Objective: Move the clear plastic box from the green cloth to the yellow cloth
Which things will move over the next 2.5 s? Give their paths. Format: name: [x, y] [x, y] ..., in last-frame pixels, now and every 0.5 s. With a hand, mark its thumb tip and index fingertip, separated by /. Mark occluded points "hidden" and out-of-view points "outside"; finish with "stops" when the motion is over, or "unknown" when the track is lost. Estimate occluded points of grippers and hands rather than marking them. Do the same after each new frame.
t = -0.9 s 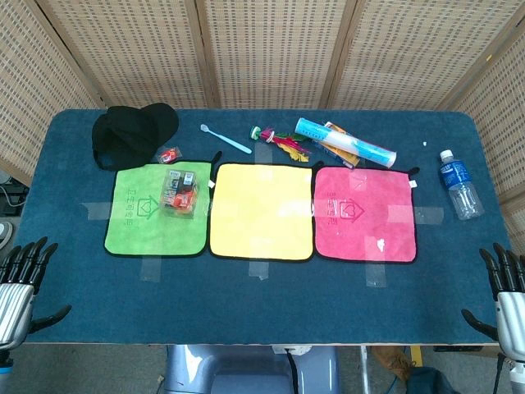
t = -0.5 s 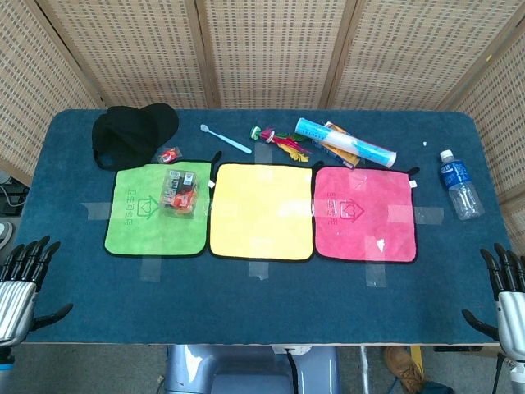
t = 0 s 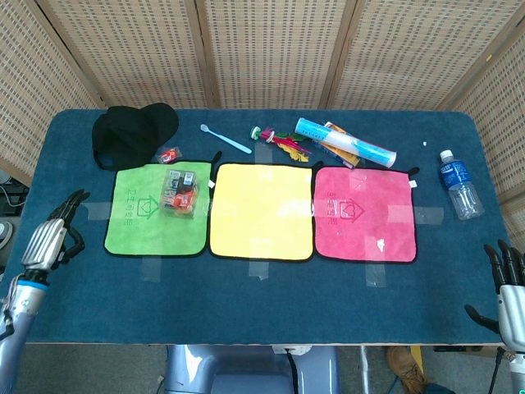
clear plastic box: [180, 193] [180, 193] [180, 193] [204, 201] [235, 208] [261, 215]
left hand: [69, 228]/[89, 194] [110, 198]/[127, 172] [144, 197]/[160, 175] [173, 200]/[190, 178] [208, 204]/[225, 182] [235, 206]/[253, 185]
right hand: [466, 307]/[486, 245] [471, 303]/[491, 242] [473, 301]/[494, 241] [475, 303]/[496, 242] [478, 303]/[500, 243] [481, 303]/[505, 243]

